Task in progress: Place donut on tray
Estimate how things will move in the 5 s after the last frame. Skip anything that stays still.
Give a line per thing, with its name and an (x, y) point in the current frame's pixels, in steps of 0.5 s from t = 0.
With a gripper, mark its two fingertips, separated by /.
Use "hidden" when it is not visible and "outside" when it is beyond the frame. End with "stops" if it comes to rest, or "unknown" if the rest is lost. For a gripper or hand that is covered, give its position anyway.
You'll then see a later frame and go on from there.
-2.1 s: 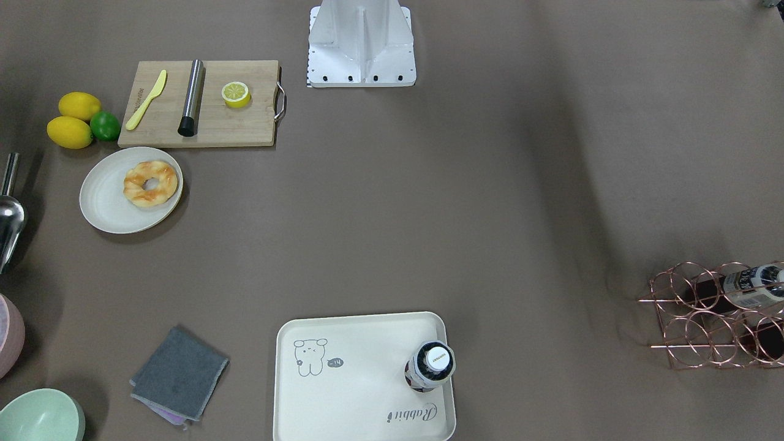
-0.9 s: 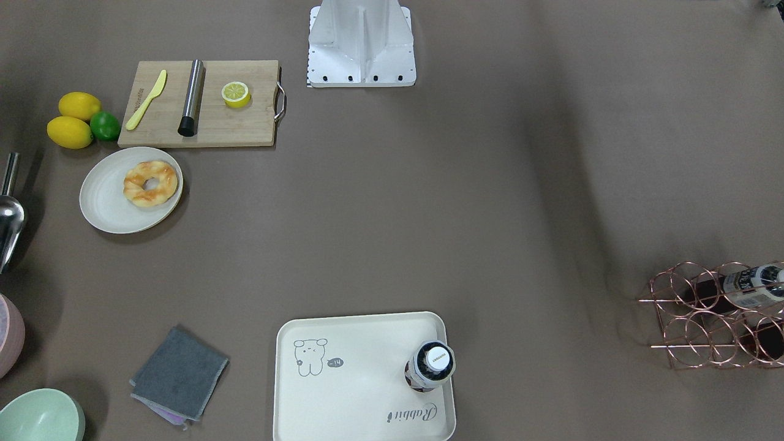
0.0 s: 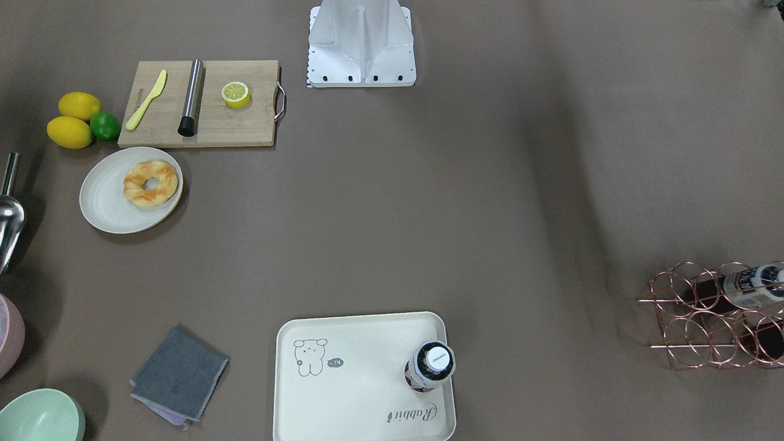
white round plate: (131, 191) (131, 191) (131, 191) (131, 191) (131, 191) (131, 191) (131, 191) (131, 191) (137, 192) (144, 192) (177, 226)
golden donut: (151, 184) (151, 184) (151, 184) (151, 184) (151, 184) (151, 184) (151, 184) (151, 184) (156, 186) (163, 188) (196, 221)
black robot gripper: outside outside outside outside outside (56, 184)/(56, 189) (77, 190)/(79, 196) (94, 189)/(96, 195) (98, 189)/(99, 194) (98, 189)/(98, 192) (128, 221)/(128, 225)

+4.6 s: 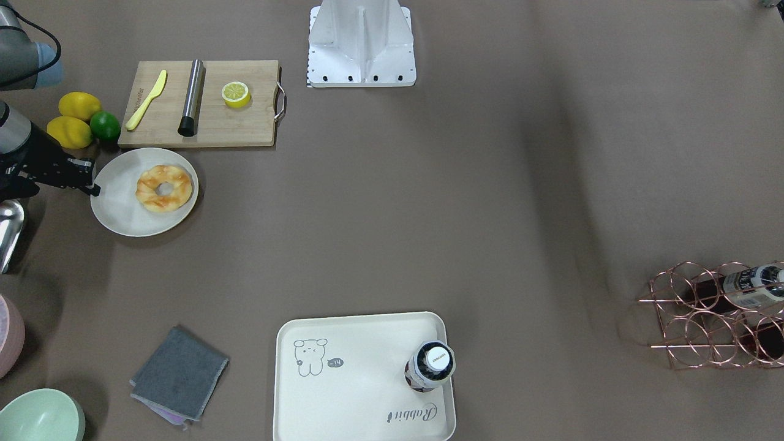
white round plate: (145, 192) (181, 230) (217, 268) (254, 306) (294, 343) (321, 371) (330, 382) stops
golden donut: (164, 189) (200, 225) (236, 262) (274, 299) (314, 336) (342, 367) (350, 379) stops
black robot gripper: (98, 189)/(98, 192) (132, 225)/(132, 229) (165, 262)/(165, 265) (201, 298)/(200, 302) (249, 326)/(248, 331) (283, 351)/(282, 355) (296, 363)/(293, 369) (294, 366)/(288, 374) (202, 307)/(199, 316) (125, 257)/(124, 267) outside

